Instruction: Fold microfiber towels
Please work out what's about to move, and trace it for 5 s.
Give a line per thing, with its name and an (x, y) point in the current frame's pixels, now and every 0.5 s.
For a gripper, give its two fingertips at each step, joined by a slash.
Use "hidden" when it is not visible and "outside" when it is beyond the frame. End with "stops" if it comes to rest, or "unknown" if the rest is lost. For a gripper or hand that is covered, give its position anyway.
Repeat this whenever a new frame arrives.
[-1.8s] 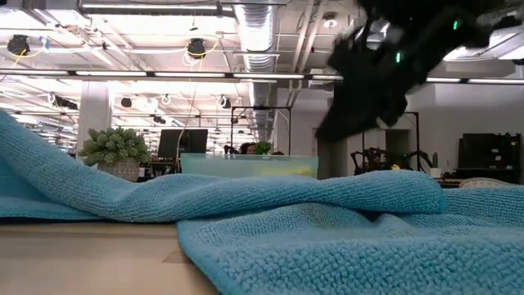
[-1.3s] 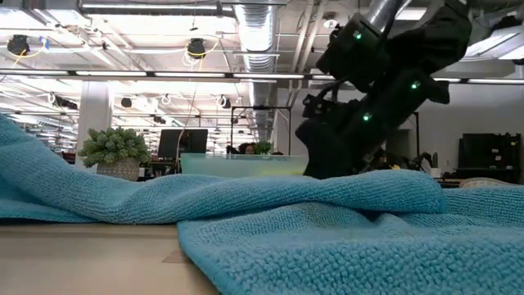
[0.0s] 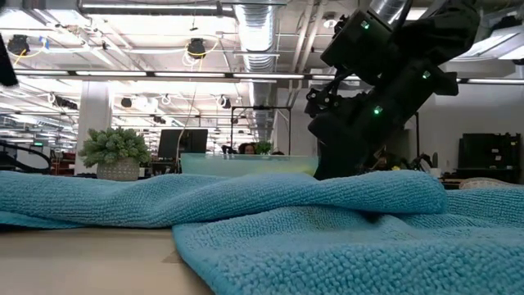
blue microfiber towel: (201, 199) (201, 199) (201, 200) (199, 199) (199, 195) (198, 179) (228, 131) (236, 113) (237, 128) (239, 153) (232, 166)
robot's left gripper: outside/(11, 90) outside/(1, 183) outside (4, 197)/(5, 197) (4, 198)/(4, 198) (32, 133)/(32, 133) (113, 54)/(113, 54) (139, 39)/(139, 39) (118, 60)/(118, 60) (87, 117)/(87, 117) (106, 121)/(106, 121)
robot's right gripper: (311, 199)/(312, 199) (311, 199)/(312, 199) (314, 194)/(315, 194) (297, 180)/(305, 181) (300, 198)/(305, 198) (302, 126)/(302, 126) (327, 64)/(327, 64) (340, 49)/(340, 49) (376, 69)/(376, 69) (413, 103)/(412, 103) (374, 133)/(375, 133)

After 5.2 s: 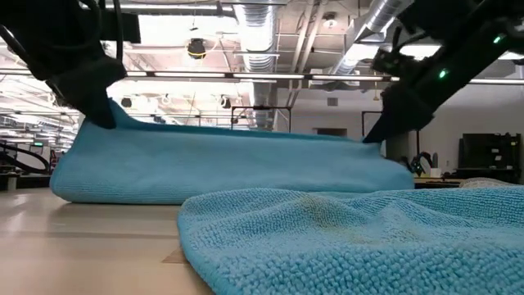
blue microfiber towel: (228, 170) (222, 174) (227, 184) (234, 192) (234, 192) (234, 191) (234, 190) (234, 189) (222, 186) (206, 182) (193, 179)
robot's left gripper: (105, 126)/(105, 126) (108, 131)/(108, 131) (120, 137)/(120, 138) (103, 156)/(110, 163) (156, 91)/(166, 91) (141, 156)/(148, 157) (132, 188)/(138, 188) (134, 189)/(140, 189) (141, 185)/(148, 184) (139, 183)/(145, 180) (82, 147)/(86, 145)
robot's right gripper: (366, 145)/(366, 144) (361, 169)/(361, 168) (359, 175)/(359, 174) (356, 180)/(358, 178) (350, 153)/(356, 152) (382, 175)/(395, 179) (371, 200)/(383, 203) (358, 179)/(359, 179) (307, 151)/(308, 152) (221, 121)/(222, 122) (174, 113)/(176, 114)

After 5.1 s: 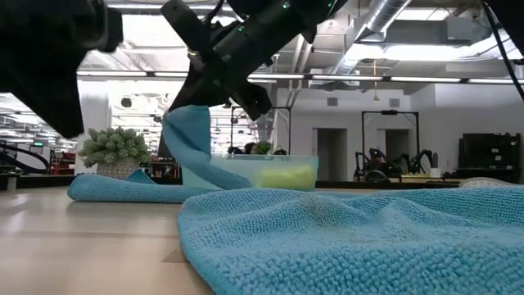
blue microfiber towel: (190, 179) (184, 182) (177, 185) (174, 187) (174, 187) (174, 187) (174, 187) (174, 187) (170, 187) stops
robot's left gripper: (74, 136)/(78, 133) (64, 125)/(67, 121) (70, 123)/(74, 119) (87, 116)/(92, 113) (83, 117)/(87, 114) stops
robot's right gripper: (173, 111)/(174, 112) (156, 125)/(159, 128) (138, 102)/(156, 118) (181, 150)/(201, 155) (177, 156)/(196, 162) (174, 162)/(193, 168) (178, 159)/(183, 161) (177, 164)/(198, 171) (178, 187)/(190, 189) (175, 181)/(185, 183) (172, 178)/(191, 182)

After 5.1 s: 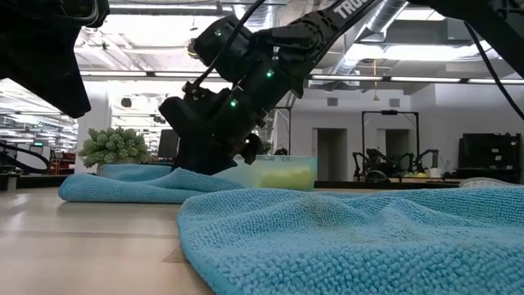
blue microfiber towel: (167, 187) (162, 187) (156, 187) (151, 187) (151, 187) (151, 187) (151, 187) (151, 187) (150, 188) (147, 175) (153, 187)
robot's left gripper: (81, 115)/(86, 112) (81, 115)/(86, 111) (78, 116)/(83, 112) (68, 116)/(73, 111) (65, 117)/(79, 113) (67, 167)/(93, 155) (90, 177)/(114, 164) (104, 178)/(122, 169) (118, 172)/(119, 172) (170, 127)/(171, 127) (136, 174)/(136, 174)
robot's right gripper: (172, 178)/(188, 180) (171, 164)/(172, 165) (125, 128)/(130, 130) (115, 132)/(134, 141) (188, 138)/(199, 144) (285, 76)/(284, 83) (336, 36)/(332, 41) (360, 18)/(353, 22) (373, 15)/(365, 19) (373, 15)/(367, 18) (365, 29)/(361, 30)

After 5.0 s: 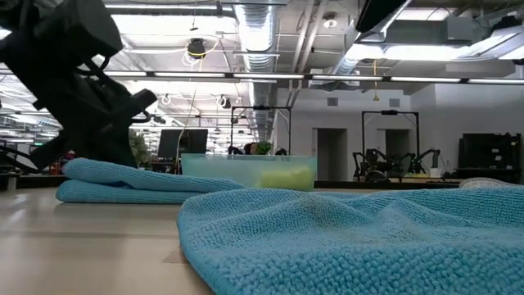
blue microfiber towel: (153, 187) (153, 187) (153, 187) (157, 187) (175, 186) (177, 187) (177, 187) (177, 187) (183, 187) (210, 187) (226, 187)
robot's left gripper: (136, 174)/(136, 174) (136, 179)/(136, 179) (136, 179)/(136, 179) (136, 178)/(136, 178) (137, 177)/(137, 177) (144, 170)/(146, 170) (134, 174)/(151, 166) (144, 134)/(157, 121) (134, 193)/(148, 185) (153, 199)/(169, 187) (172, 205)/(188, 192)
robot's right gripper: (365, 29)/(361, 30) (271, 91)/(276, 92) (226, 168)/(239, 171) (222, 186)/(230, 187) (234, 188)/(238, 188) (239, 180)/(247, 179) (239, 153)/(255, 156) (251, 170)/(273, 175) (247, 178)/(270, 187) (279, 193)/(301, 194) (287, 196)/(308, 196)

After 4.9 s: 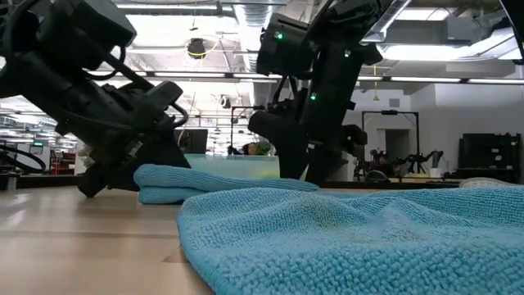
blue microfiber towel: (224, 187) (232, 187) (219, 179) (206, 173) (197, 173) (194, 172) (190, 172) (184, 173) (178, 174) stops
robot's left gripper: (170, 205)/(187, 193) (172, 205)/(188, 192) (175, 202)/(191, 188) (179, 197)/(196, 183) (180, 194)/(197, 179) (178, 195)/(195, 178) (177, 199)/(193, 182) (179, 197)/(195, 179) (153, 193)/(169, 170) (153, 93)/(162, 63) (183, 136)/(193, 105)
robot's right gripper: (285, 196)/(307, 196) (296, 195)/(297, 195) (266, 142)/(266, 142) (219, 128)/(220, 128) (200, 134)/(201, 135) (194, 125)/(201, 132) (203, 116)/(214, 127) (219, 146)/(231, 154) (201, 194)/(215, 201) (204, 194)/(217, 200) (206, 185)/(219, 191)

